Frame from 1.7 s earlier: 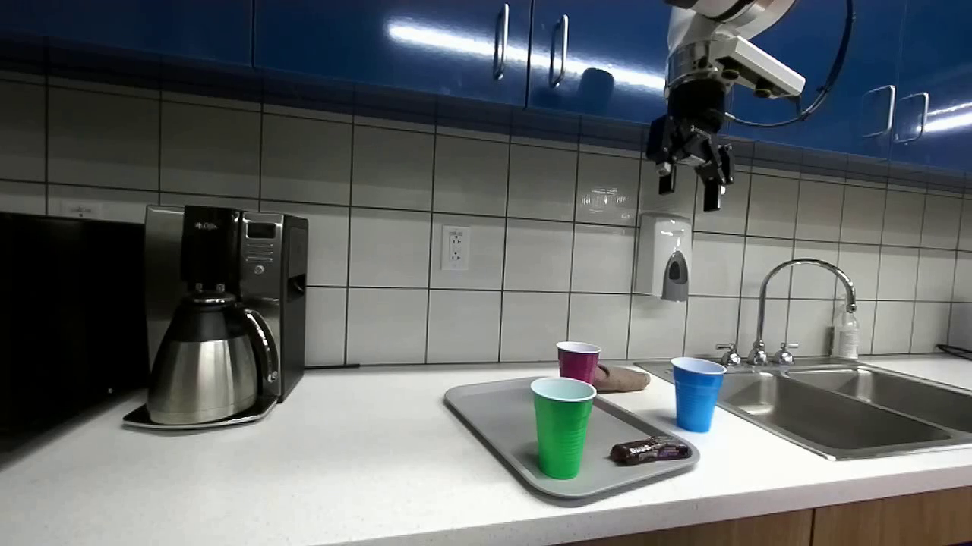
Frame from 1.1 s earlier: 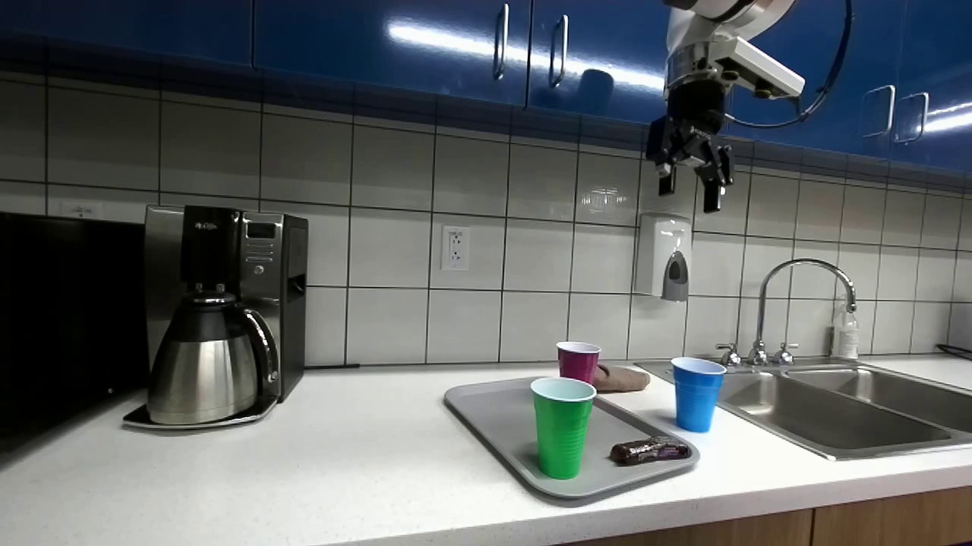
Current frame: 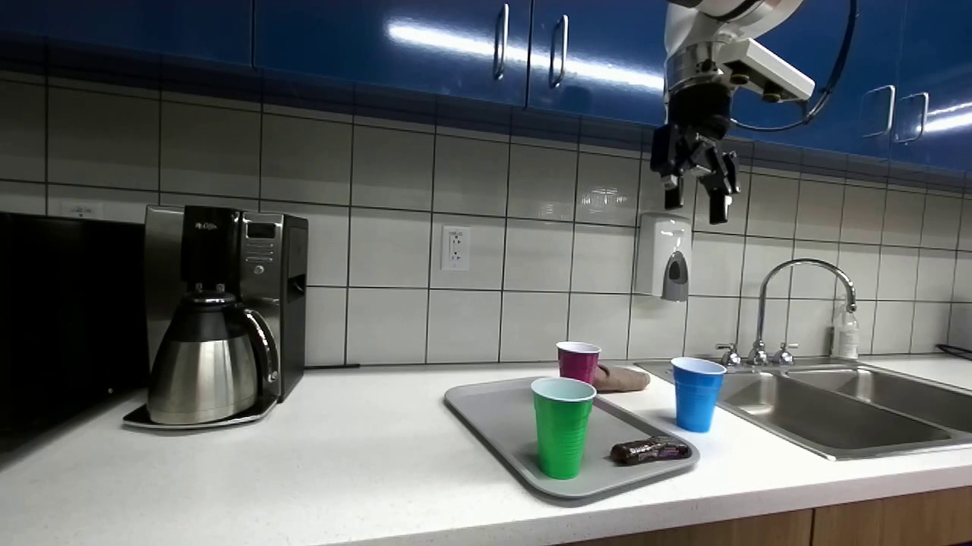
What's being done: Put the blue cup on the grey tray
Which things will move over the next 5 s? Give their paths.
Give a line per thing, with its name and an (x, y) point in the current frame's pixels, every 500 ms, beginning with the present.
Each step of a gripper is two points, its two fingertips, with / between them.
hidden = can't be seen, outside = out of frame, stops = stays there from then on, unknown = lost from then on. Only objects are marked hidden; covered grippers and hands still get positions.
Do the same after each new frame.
gripper: (716, 224)/(678, 210) (722, 253)/(684, 243) (714, 287)/(680, 279) (696, 312)/(662, 309) (682, 330)/(647, 329) (678, 342)/(639, 342) (677, 344)/(635, 344) (674, 340)/(632, 342) (674, 336)/(630, 337) (685, 336)/(639, 337) (690, 349)/(643, 351)

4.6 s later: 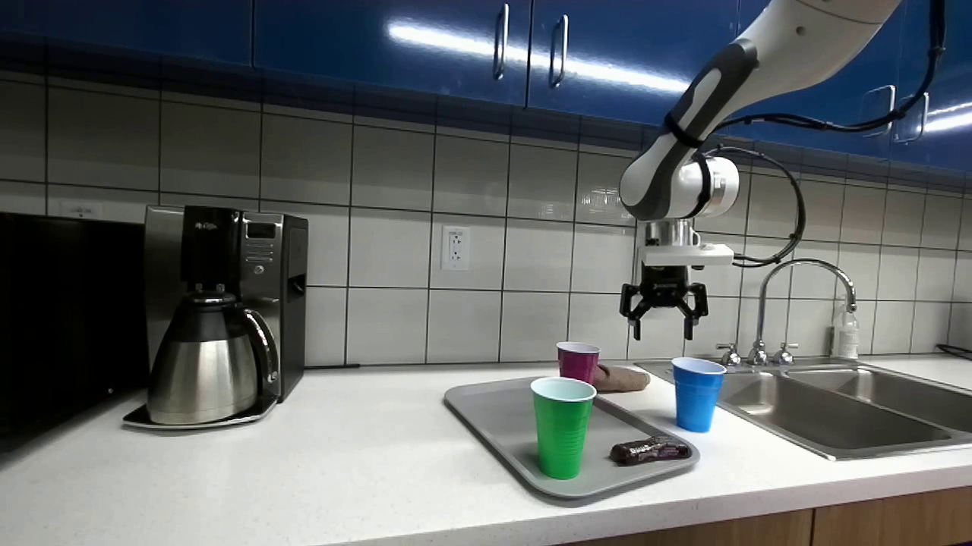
blue plastic cup: (697, 393) (697, 393) (697, 393) (697, 393) (697, 393) (698, 394) (699, 394) (703, 380) (697, 360) (681, 351) (661, 350)
gripper: (686, 339)/(640, 340) (690, 351)/(644, 353) (695, 365)/(649, 368) (699, 377)/(652, 380) (692, 388)/(666, 391) (680, 390)/(679, 391) (680, 388)/(679, 388) (686, 377)/(685, 377) (680, 354)/(679, 354) (663, 343)/(662, 343) (643, 344)/(642, 344)

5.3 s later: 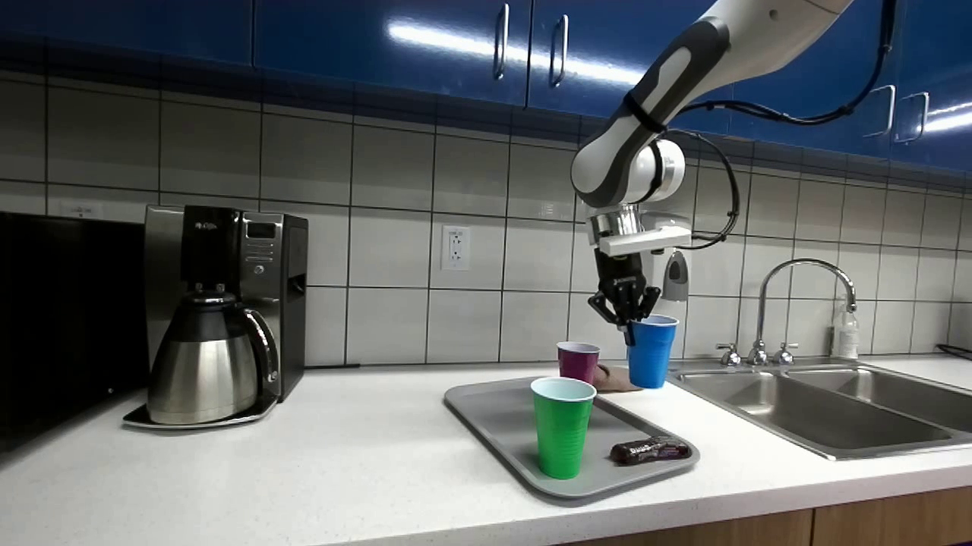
blue plastic cup: (650, 349) (637, 361) (629, 376) (622, 380) (619, 385) (617, 391) stops
gripper: (633, 345)/(632, 345) (619, 358)/(619, 358) (613, 368)/(612, 368) (609, 373)/(609, 373) (605, 379)/(604, 379) (602, 386)/(601, 386) (606, 386)/(596, 390) (615, 379)/(585, 388) (617, 376)/(582, 386) (615, 364)/(578, 370) (619, 342)/(580, 347)

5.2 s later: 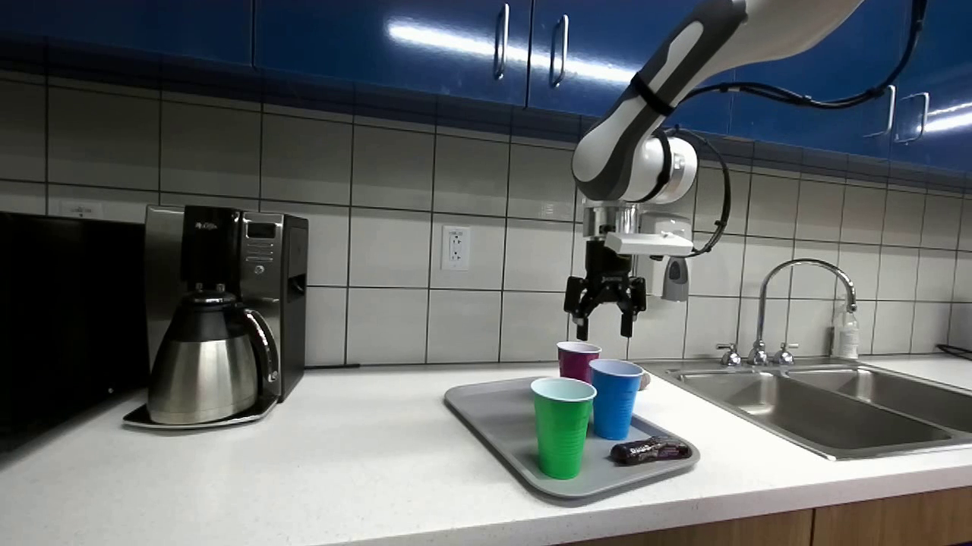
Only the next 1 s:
gripper: (623, 336)/(585, 341) (641, 330)/(602, 333) (664, 318)/(624, 319)

